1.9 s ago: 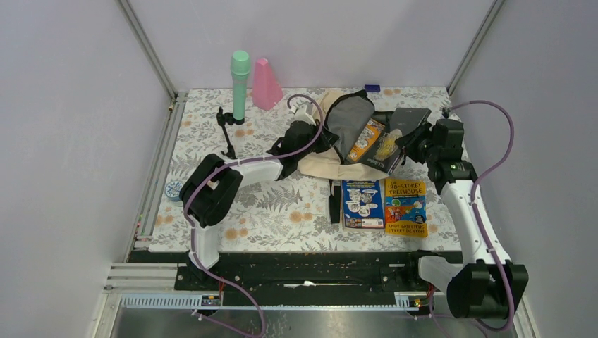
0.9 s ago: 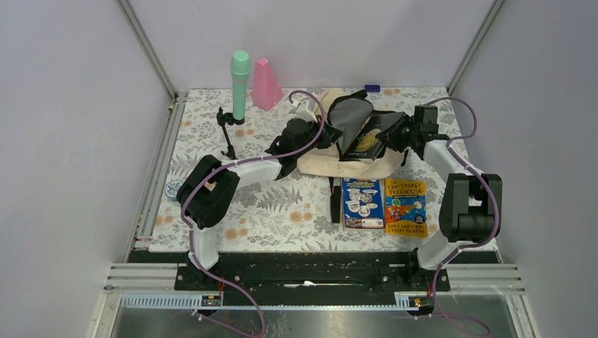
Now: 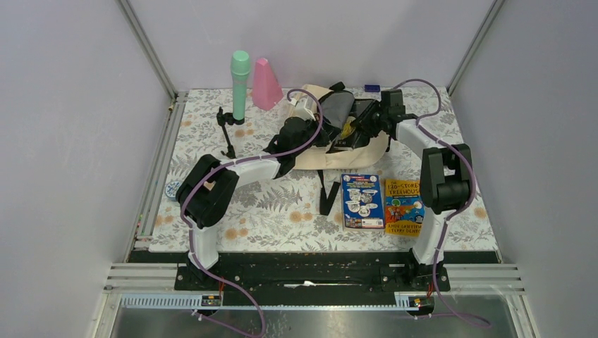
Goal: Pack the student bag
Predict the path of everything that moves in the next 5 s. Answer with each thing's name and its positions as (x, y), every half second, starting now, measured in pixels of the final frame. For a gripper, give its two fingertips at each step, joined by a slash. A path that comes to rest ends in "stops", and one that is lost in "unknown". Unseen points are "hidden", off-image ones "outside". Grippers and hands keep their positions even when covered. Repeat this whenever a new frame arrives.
blue book: (363, 202) (363, 202) (363, 202) (363, 202) (363, 202) (363, 202) (347, 203) (340, 204) (337, 203) stops
robot's left gripper: (341, 130)/(342, 130) (342, 130)/(342, 130) (340, 129)/(340, 129) (324, 133)/(327, 132) (298, 141)/(321, 136) (306, 161)/(331, 162) (307, 185)/(330, 186) (315, 201)/(328, 201) (314, 219)/(325, 218) (321, 218)/(329, 216) (317, 214)/(324, 212)
robot's right gripper: (352, 125)/(357, 130) (347, 125)/(356, 131) (334, 133)/(347, 140) (340, 135)/(361, 141) (353, 136)/(375, 141) (369, 182)/(390, 190) (351, 198)/(369, 203) (339, 201)/(359, 207) (338, 199)/(357, 207) stops

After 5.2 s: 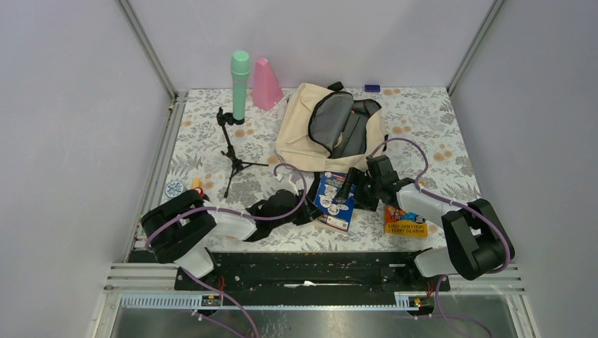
blue book: (335, 201) (334, 196) (336, 190) (337, 185) (335, 184) (334, 181) (329, 177) (324, 172) (320, 173) (319, 175) (327, 174)
robot's left gripper: (321, 213)/(324, 213) (326, 202)/(326, 202) (327, 194)/(328, 194) (328, 188)/(329, 188) (328, 188)/(328, 188) (293, 183)/(311, 179) (303, 179)/(315, 178) (307, 180)/(316, 182) (312, 182)/(313, 182) (311, 184)/(312, 185) (315, 182)/(317, 184)
robot's right gripper: (336, 198)/(354, 206) (339, 199)/(357, 208) (342, 190)/(353, 202) (340, 187)/(349, 202) (339, 188)/(340, 191) (346, 181)/(348, 184) (345, 173)/(347, 174) (341, 168)/(342, 168) (338, 168)/(339, 168) (325, 179)/(329, 176) (325, 180)/(327, 179)

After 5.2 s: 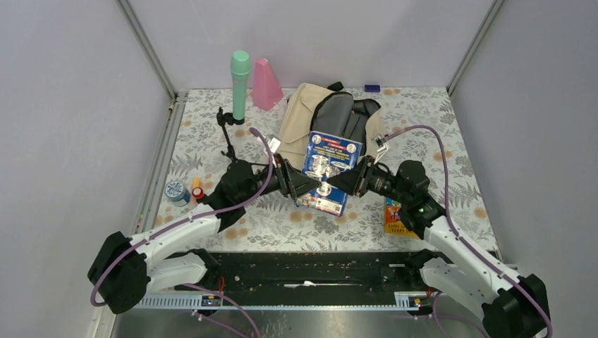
beige backpack with grey lining: (331, 130) (331, 130) (331, 131) (330, 131) (329, 136) (328, 141) (328, 146) stops
blue book: (329, 174) (355, 165) (381, 157) (390, 156) (387, 158) (382, 158) (367, 159) (357, 161) (352, 155) (345, 154) (336, 148)
robot's left gripper: (314, 177)/(321, 182) (313, 144)/(335, 150) (313, 150)/(337, 149) (329, 146)/(331, 145) (322, 150)/(323, 150) (323, 159)/(324, 159) (322, 164)/(323, 164) (323, 167)/(323, 167) (322, 165)/(322, 165) stops
robot's right gripper: (329, 178)/(331, 177) (379, 152)/(384, 155) (387, 153)/(392, 156) (384, 158)/(389, 161) (377, 157)/(380, 160) (379, 159)/(382, 163) (363, 161)/(366, 165) (353, 161)/(355, 165) (351, 151)/(353, 156) (341, 151)/(343, 156) (328, 141)/(330, 145)

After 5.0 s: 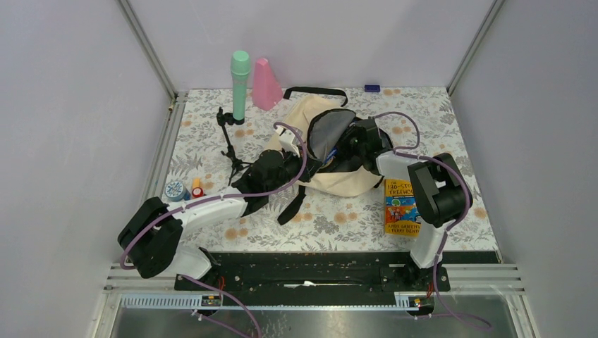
yellow Treehouse book: (406, 208) (406, 208) (406, 208) (406, 208) (400, 207) (386, 204) (372, 200) (373, 198) stops
robot's left gripper: (323, 162)/(324, 162) (320, 161)/(320, 161) (313, 163)/(313, 163) (298, 164)/(320, 166) (291, 165)/(313, 168) (291, 165)/(313, 167) (304, 184)/(326, 191) (330, 193)/(350, 203) (340, 190)/(359, 201) stops
robot's right gripper: (328, 141)/(330, 145) (326, 138)/(338, 150) (343, 149)/(359, 159) (412, 168)/(428, 188) (419, 187)/(429, 209) (388, 190)/(402, 208) (377, 197)/(390, 215) (378, 194)/(388, 211) (379, 193)/(387, 208) (380, 193)/(385, 205) (379, 193)/(382, 202)

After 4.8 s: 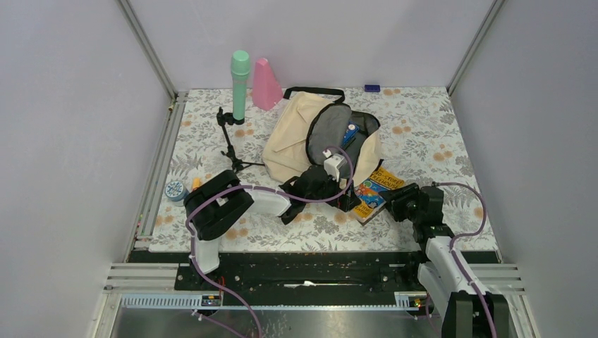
yellow Treehouse book: (376, 195) (376, 195) (377, 192) (376, 171) (359, 160) (343, 166) (336, 171) (332, 168) (330, 167) (328, 167) (347, 161)
robot's left gripper: (343, 192)/(361, 202) (344, 193)/(362, 202) (340, 192)/(359, 202) (331, 171)/(350, 179) (319, 168)/(334, 173) (332, 170)/(336, 173) (326, 178)/(328, 179) (323, 175)/(325, 176) (321, 174)/(323, 176) (319, 172)/(321, 174) (299, 162)/(317, 167)
robot's right gripper: (380, 192)/(383, 201) (377, 191)/(380, 200) (382, 194)/(384, 197) (385, 174)/(388, 176) (369, 163)/(371, 163) (354, 167)/(355, 167) (353, 163)/(363, 160) (346, 167)/(351, 163) (332, 170)/(334, 168) (330, 168)/(329, 167) (344, 164)/(347, 164)

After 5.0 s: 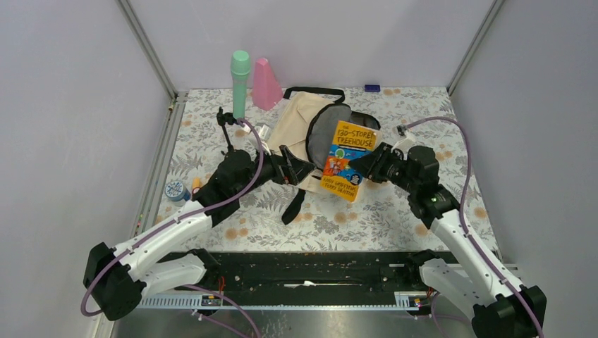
beige backpack with grey lining: (322, 143) (322, 143) (322, 143) (323, 143) (327, 143) (326, 150) (326, 156) (327, 163) stops
blue book: hidden (339, 137) (339, 137) (339, 138) (335, 141) (335, 151) hidden hidden hidden hidden hidden
yellow Treehouse book: (349, 161) (386, 169) (385, 171) (381, 171) (374, 168) (371, 158) (364, 162) (352, 168) (344, 171) (337, 169) (335, 170)
robot's left gripper: (296, 162)/(315, 165) (305, 170)/(324, 166) (319, 173)/(332, 167) (328, 169)/(328, 169) (315, 165)/(315, 165) (317, 173)/(317, 174) (318, 184)/(319, 184) (321, 190)/(321, 191) (319, 197)/(319, 197) stops
robot's right gripper: (351, 162)/(354, 163) (386, 170)/(390, 172) (386, 172)/(389, 175) (382, 172)/(386, 174) (374, 170)/(377, 173) (372, 158)/(374, 161) (370, 162)/(372, 166) (350, 169)/(352, 173) (338, 169)/(339, 172) (324, 163)/(326, 166) (338, 164)/(354, 172)

